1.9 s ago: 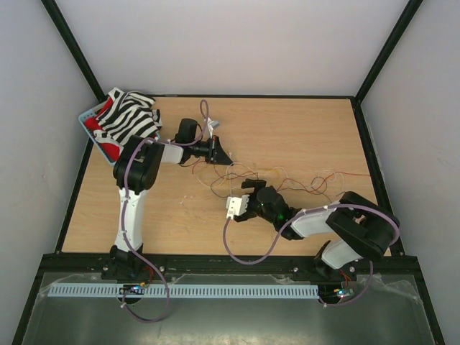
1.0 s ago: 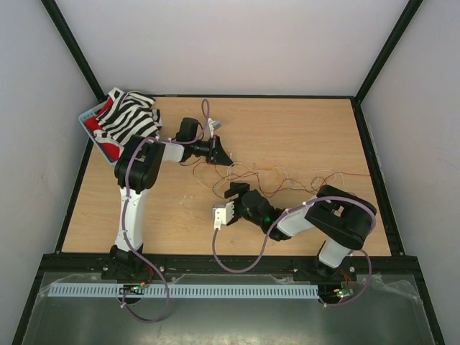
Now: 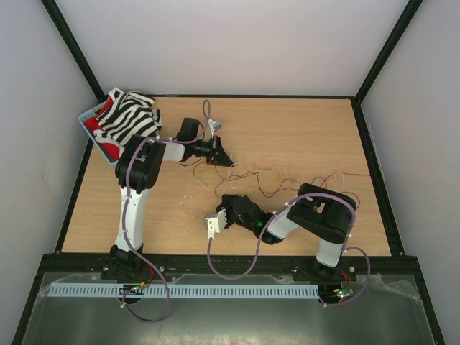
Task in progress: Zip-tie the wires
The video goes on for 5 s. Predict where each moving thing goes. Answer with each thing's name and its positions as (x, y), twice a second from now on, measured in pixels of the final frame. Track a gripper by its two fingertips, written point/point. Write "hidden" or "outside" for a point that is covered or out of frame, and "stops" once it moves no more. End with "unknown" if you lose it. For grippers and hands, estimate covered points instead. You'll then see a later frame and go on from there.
robot's right gripper: (222, 200)/(222, 197) (221, 201)/(221, 201) (222, 199)/(222, 199) (227, 202)/(227, 191) (231, 198)/(232, 186) (233, 198)/(234, 186) (229, 197)/(229, 187) (226, 198)/(226, 192) (225, 196)/(225, 196) (225, 190)/(225, 190) (226, 191)/(226, 191)

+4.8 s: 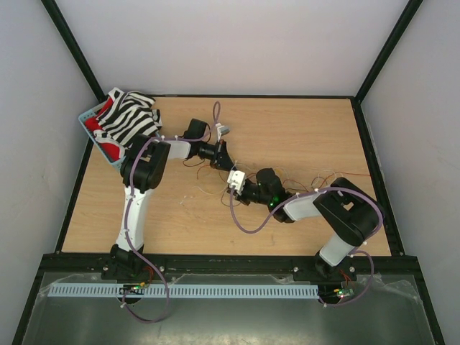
robot's right gripper: (227, 191)/(227, 191) (225, 192)/(226, 190) (229, 198)/(233, 186) (228, 207)/(231, 189) (228, 208)/(229, 193) (222, 208)/(222, 194) (222, 202)/(220, 193) (219, 203)/(219, 202) (215, 199)/(215, 199) (220, 195)/(220, 195) (225, 187)/(225, 187)

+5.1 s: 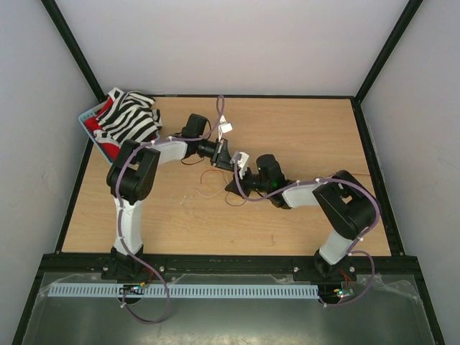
robot's right gripper: (226, 188)/(226, 188) (229, 190)/(229, 190) (230, 189)/(230, 189) (231, 192)/(231, 192) stops

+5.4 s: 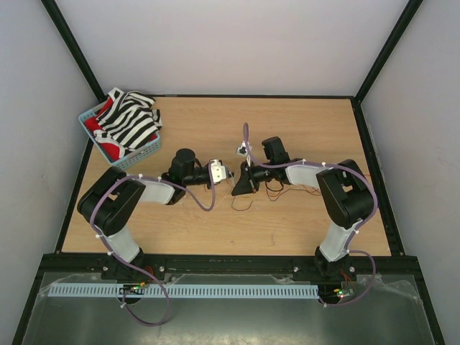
robot's left gripper: (235, 175)/(235, 175) (236, 174)/(236, 175) (236, 173)/(236, 174) (236, 172)/(236, 172) (235, 171)/(235, 171) (235, 170)/(235, 170) (235, 170)/(235, 171) (235, 170)/(235, 171) (236, 173)/(237, 177) (225, 167)/(227, 177) (223, 145)/(226, 153)
robot's right gripper: (232, 193)/(232, 193) (231, 192)/(231, 192) (230, 189)/(230, 189) (231, 187)/(231, 187) (230, 183)/(230, 183) (229, 179)/(229, 179) (230, 180)/(230, 180) (230, 179)/(230, 179) (233, 184)/(233, 184) (233, 181)/(233, 181) (234, 180)/(234, 180)

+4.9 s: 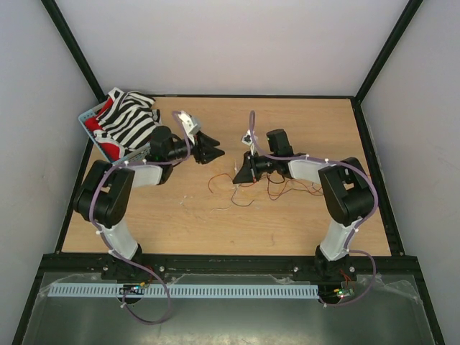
robot's left gripper: (221, 144)/(225, 152) (232, 156)/(234, 161) (236, 160)/(237, 164) (237, 160)/(238, 164) (231, 161)/(232, 165) (232, 163)/(234, 172) (237, 160)/(239, 171) (241, 163)/(243, 174) (243, 169)/(243, 170) (237, 165)/(237, 166) (236, 168)/(236, 168)
robot's right gripper: (234, 181)/(234, 181) (233, 180)/(233, 180) (233, 180)/(233, 180) (234, 181)/(234, 181) (236, 178)/(236, 178) (236, 181)/(236, 181) (236, 183)/(236, 183) (236, 183)/(236, 183) (236, 182)/(236, 182) (237, 181)/(239, 178) (237, 171)/(240, 167)

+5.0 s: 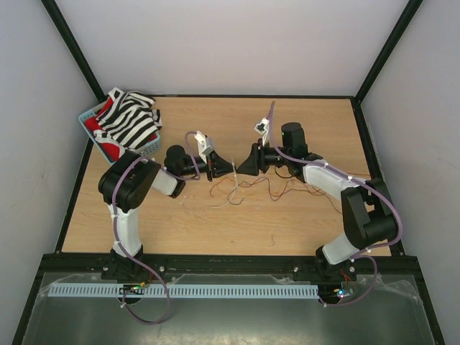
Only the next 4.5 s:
robot's right gripper: (236, 170)/(240, 166) (234, 164)/(238, 162) (234, 163)/(235, 162) (234, 164)/(234, 164) (232, 154)/(232, 154) (233, 136)/(233, 136) (236, 160)/(240, 159) (232, 162)/(235, 161) (234, 156)/(238, 153) (229, 162)/(234, 159)

